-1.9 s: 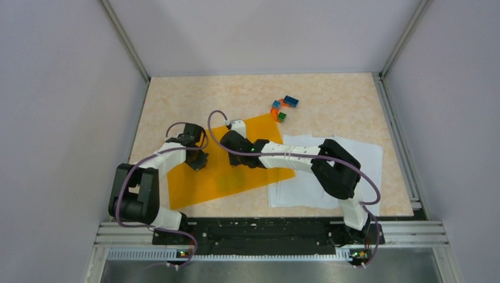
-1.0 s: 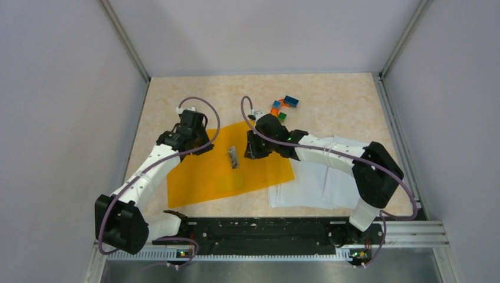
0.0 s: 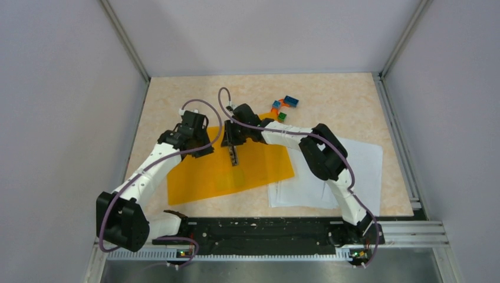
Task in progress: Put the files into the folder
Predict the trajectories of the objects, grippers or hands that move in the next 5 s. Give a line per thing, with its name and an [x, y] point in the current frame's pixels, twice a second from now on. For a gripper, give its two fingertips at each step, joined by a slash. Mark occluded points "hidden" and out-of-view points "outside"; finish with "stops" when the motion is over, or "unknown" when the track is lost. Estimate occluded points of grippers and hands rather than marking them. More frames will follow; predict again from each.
orange folder: [228, 158] [228, 158] [228, 158] [228, 158] [228, 158] [226, 158] [217, 156] [200, 153] [198, 153] stops
robot's left gripper: [208, 153]/[212, 151] [215, 153]/[222, 151] [223, 153]/[231, 151] [225, 145]/[235, 143] [224, 145]/[235, 144] [222, 144]/[236, 142] [220, 139]/[235, 138] [216, 134]/[232, 132] [239, 146]/[255, 143] [258, 163]/[277, 162] [260, 164]/[279, 164]
robot's right gripper: [221, 146]/[224, 146] [218, 141]/[230, 139] [260, 140]/[277, 139] [272, 149]/[290, 148] [272, 151]/[290, 150] [271, 156]/[290, 155] [256, 164]/[275, 163] [237, 159]/[255, 157] [274, 139]/[293, 143] [335, 148]/[353, 162] [371, 150]/[384, 171]

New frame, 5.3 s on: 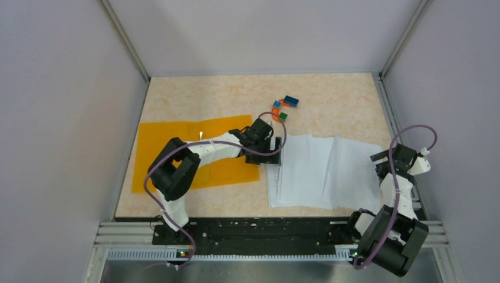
stack of white paper sheets: [325, 172] [324, 172] [314, 169] [311, 168] [307, 171] [304, 174] [300, 174] [298, 174] [299, 173] [301, 171] [307, 170]
robot's left gripper: [260, 163]/[280, 164] [261, 160]/[281, 160] [265, 160]/[285, 160] [267, 159]/[286, 159] [268, 158]/[287, 158] [270, 158]/[289, 157] [268, 162]/[288, 161] [271, 164]/[290, 163] [266, 163]/[286, 165] [271, 162]/[287, 163] [282, 162]/[284, 162]
robot's right gripper: [378, 161]/[387, 182] [373, 159]/[383, 180] [351, 152]/[363, 169] [344, 151]/[359, 168] [348, 137]/[362, 152] [318, 140]/[335, 151] [325, 158]/[342, 171] [309, 164]/[327, 176] [314, 159]/[332, 171] [305, 153]/[323, 163] [305, 150]/[323, 159]

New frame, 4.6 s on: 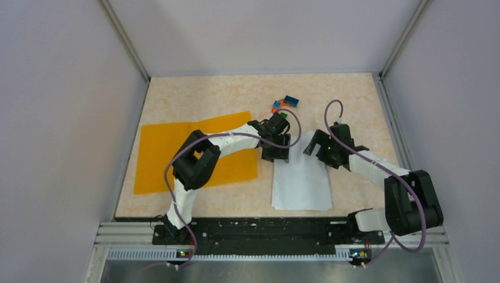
stack of white paper sheets: [302, 171] [306, 169] [300, 168] [298, 167] [296, 153] [294, 138] [289, 121] [286, 109] [283, 109] stops
robot's left gripper: [275, 162]/[288, 162] [283, 161]/[283, 161] [286, 157]/[286, 157] [284, 158]/[285, 158] [270, 141]/[282, 142] [254, 130]/[269, 127] [262, 117]/[269, 111] [264, 106]/[265, 103] [268, 112]/[270, 110] [275, 113]/[278, 113] [275, 113]/[275, 113]
robot's right gripper: [305, 152]/[323, 161] [305, 150]/[323, 159] [300, 154]/[315, 161] [303, 158]/[312, 162] [305, 156]/[306, 156] [299, 127]/[299, 127] [295, 107]/[295, 107] [296, 96]/[296, 96] [291, 96]/[291, 96] [293, 100]/[293, 100] [288, 101]/[297, 104]

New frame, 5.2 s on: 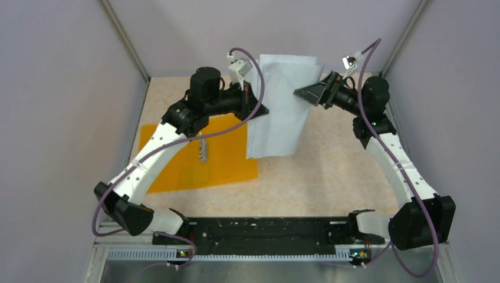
stack of white paper sheets: [280, 106] [282, 100] [283, 94] [283, 90] [289, 96] [294, 113] [299, 126] [300, 131] [301, 135] [301, 136] [299, 133]
robot's left gripper: [268, 110]/[268, 110] [267, 106]/[267, 106] [266, 109]/[266, 109] [257, 98]/[257, 98] [265, 100]/[265, 100] [275, 122]/[275, 122] [283, 124]/[283, 124] [278, 128]/[284, 134] [285, 125]/[292, 135] [291, 128]/[296, 137] [295, 136]/[295, 136]
robot's right gripper: [295, 91]/[303, 92] [304, 92]/[302, 78] [308, 108]/[297, 91] [307, 111]/[302, 101] [305, 89]/[305, 89] [308, 115]/[308, 115] [309, 122]/[309, 122] [304, 132]/[312, 130] [306, 137]/[320, 131] [305, 142]/[319, 137] [309, 141]/[327, 136]

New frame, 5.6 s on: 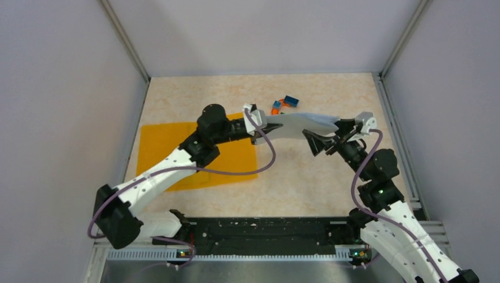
stack of white paper sheets: [298, 128] [287, 127] [294, 130] [299, 135] [299, 137] [300, 138] [302, 140] [299, 133] [290, 119] [289, 119] [297, 103]
robot's left gripper: [283, 124]/[283, 124] [272, 120]/[272, 120] [284, 122]/[284, 122] [289, 124]/[289, 124] [287, 124]/[288, 128] [288, 126]/[290, 132] [294, 132]/[294, 132] [287, 121]/[287, 121] [274, 116]/[274, 116] [273, 116]/[273, 116] [230, 90]/[247, 91]
robot's right gripper: [304, 129]/[322, 116] [299, 133]/[311, 113] [297, 138]/[304, 130] [305, 138]/[305, 138] [306, 138]/[306, 138] [306, 143]/[309, 142] [307, 145]/[310, 144] [307, 128]/[313, 125] [303, 120]/[306, 115] [300, 122]/[300, 122] [305, 98]/[305, 97]

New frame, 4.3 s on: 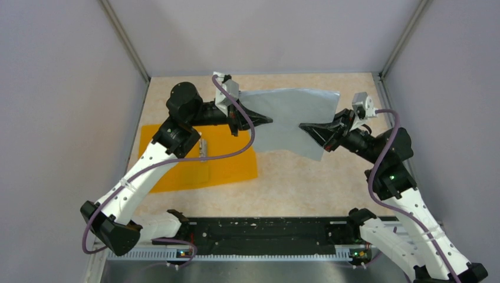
orange folder: [197, 153] [197, 153] [197, 153] [197, 153] [197, 153] [210, 153] [237, 157] [249, 159] stops
stack of white paper sheets: [288, 122] [293, 110] [299, 99] [295, 105] [293, 107] [291, 108] [291, 115] [295, 124] [292, 130] [288, 140] [285, 150]
robot's left gripper: [273, 118]/[273, 118] [256, 87]/[269, 99] [201, 122]/[212, 119] [197, 141]/[205, 139] [201, 147]/[206, 146] [210, 146]/[210, 145] [248, 153]/[248, 153] [251, 153]/[258, 151] [234, 149]/[241, 147] [232, 165]/[232, 165] [233, 164]/[233, 164]
robot's right gripper: [300, 123]/[301, 122] [303, 110]/[303, 110] [305, 100]/[305, 100] [299, 105]/[299, 105] [297, 106]/[298, 106] [297, 107]/[297, 106] [296, 110]/[296, 110] [303, 121]/[303, 121] [290, 125]/[290, 125] [283, 143]/[283, 143] [294, 152]/[294, 152]

